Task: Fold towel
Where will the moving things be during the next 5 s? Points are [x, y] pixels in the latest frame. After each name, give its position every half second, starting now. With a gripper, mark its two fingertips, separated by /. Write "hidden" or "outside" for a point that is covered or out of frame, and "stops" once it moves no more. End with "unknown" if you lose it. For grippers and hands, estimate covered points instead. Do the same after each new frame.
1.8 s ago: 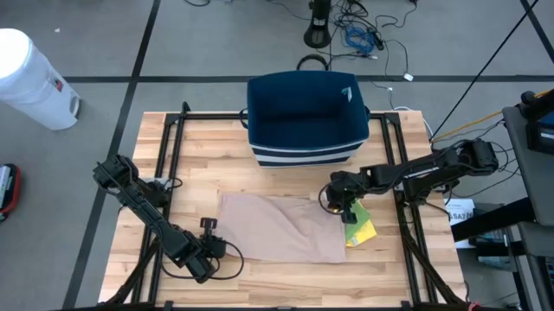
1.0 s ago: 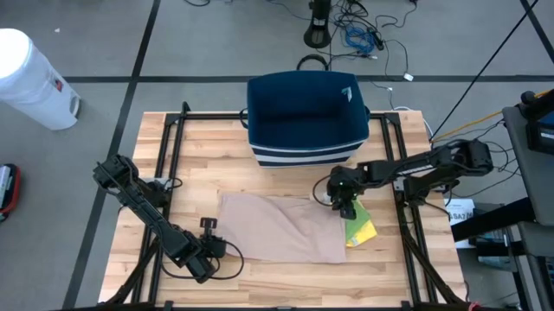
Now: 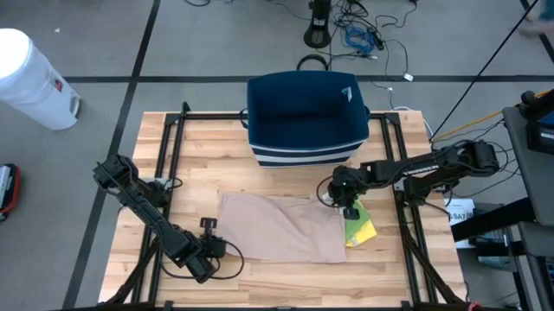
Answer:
robot's right gripper: [332, 204]/[332, 204] [340, 200]/[340, 200] [339, 199]/[339, 195] [339, 201]/[339, 194] [336, 201]/[335, 197] [336, 198]/[336, 198] [339, 198]/[338, 196] [334, 204]/[333, 196] [334, 203]/[334, 202] [337, 198]/[337, 198] [340, 193]/[340, 193]

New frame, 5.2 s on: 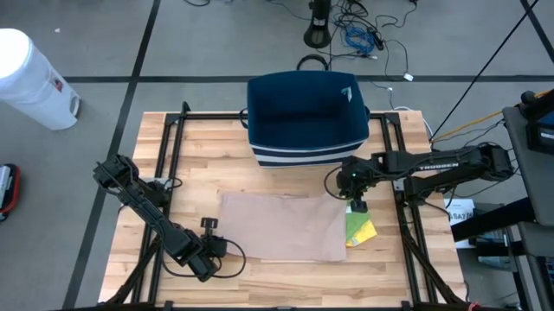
pink towel: [283, 227] [281, 228] [280, 229] [280, 229] [280, 229] [281, 228] [279, 224] [274, 218] [269, 216] stops
robot's left gripper: [219, 245]/[218, 245] [216, 247]/[216, 248] [218, 249]/[218, 254] [221, 252]/[220, 262] [234, 239]/[235, 249] [230, 222]/[234, 231] [230, 210]/[233, 219] [218, 201]/[222, 209] [213, 200]/[217, 208] stops
robot's right gripper: [340, 195]/[340, 195] [338, 198]/[337, 188] [319, 210]/[316, 198] [300, 222]/[296, 210] [285, 232]/[280, 220] [298, 233]/[293, 223] [297, 233]/[292, 222] [287, 228]/[283, 217] [316, 222]/[313, 210] [338, 231]/[337, 219] [350, 232]/[350, 221]

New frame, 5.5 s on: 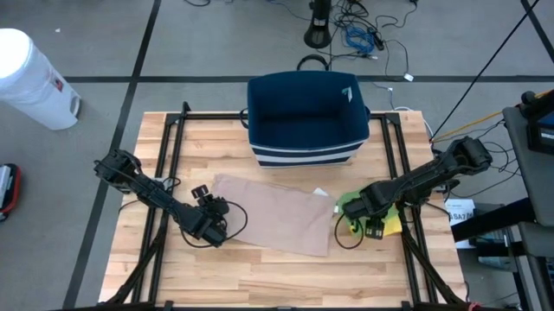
robot's left gripper: [214, 200]/[217, 208] [214, 200]/[218, 208] [213, 195]/[217, 204] [222, 196]/[226, 204] [245, 200]/[247, 209] [253, 202]/[255, 211] [256, 202]/[258, 211] stops
robot's right gripper: [376, 224]/[378, 213] [345, 226]/[344, 214] [330, 241]/[326, 229] [320, 260]/[316, 251] [316, 255]/[314, 248] [312, 250]/[312, 250] [303, 242]/[303, 242] [322, 256]/[321, 255] [320, 246]/[316, 235] [323, 242]/[321, 232] [320, 233]/[320, 223]

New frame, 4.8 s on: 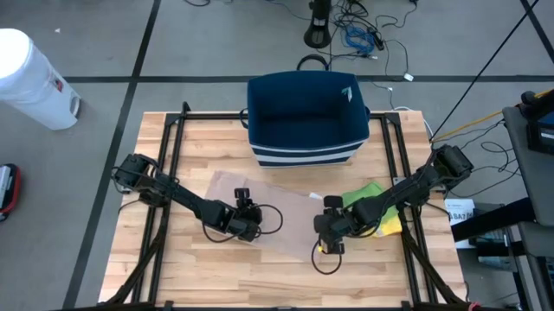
robot's left gripper: [256, 206]/[256, 215] [256, 206]/[256, 215] [257, 206]/[257, 215] [257, 206]/[257, 215] [261, 207]/[261, 216] [285, 222]/[283, 232] [290, 215]/[290, 225] [286, 223]/[284, 232] [291, 225]/[289, 235] [295, 217]/[293, 227] [295, 221]/[293, 231]
robot's right gripper: [322, 233]/[322, 223] [323, 233]/[323, 224] [322, 231]/[323, 226] [321, 231]/[321, 230] [321, 229]/[321, 229] [323, 231]/[322, 231] [323, 233]/[323, 233] [325, 233]/[325, 233] [323, 237]/[322, 231] [320, 262]/[316, 253] [319, 265]/[315, 256]

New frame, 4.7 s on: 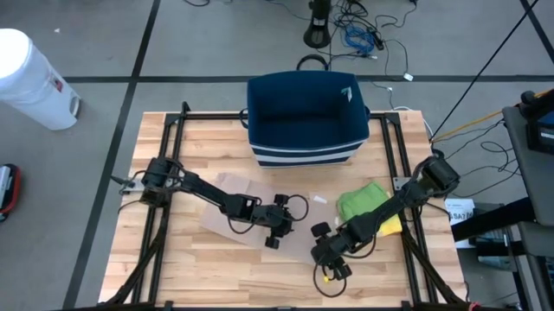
pink towel: [267, 219] [267, 219] [267, 219] [262, 217] [259, 215] [257, 214] [255, 213] [255, 213] [257, 214] stops
robot's left gripper: [295, 220]/[293, 230] [296, 221]/[294, 231] [296, 221]/[294, 231] [296, 221]/[294, 231] [290, 211]/[289, 220] [279, 201]/[279, 211] [259, 199]/[258, 209] stops
robot's right gripper: [322, 264]/[317, 255] [319, 262]/[318, 260] [314, 251]/[314, 251] [291, 237]/[291, 237] [286, 239]/[286, 238] [285, 237]/[285, 236] [280, 230]/[280, 230] [276, 229]/[271, 219] [306, 223]/[302, 213] [317, 225]/[315, 214] [317, 221]/[317, 220]

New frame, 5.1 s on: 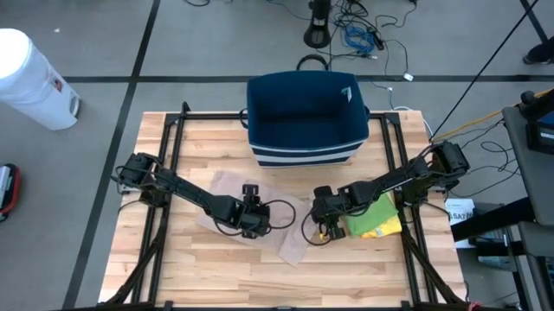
pink towel: [261, 216] [253, 214] stops
robot's left gripper: [262, 201]/[261, 211] [262, 204]/[262, 213] [261, 208]/[260, 217] [257, 206]/[255, 215] [259, 208]/[258, 218] [276, 236]/[272, 246] [280, 241]/[276, 251] [276, 243]/[272, 252] [276, 242]/[272, 251] [274, 245]/[269, 254] [270, 250]/[265, 259]
robot's right gripper: [318, 220]/[317, 219] [293, 210]/[293, 210] [275, 201]/[275, 200] [283, 196]/[279, 186] [295, 206]/[291, 195] [298, 206]/[296, 198] [293, 198]/[292, 191] [294, 203]/[292, 196] [293, 202]/[291, 196] [294, 203]/[293, 203] [299, 199]/[299, 199]

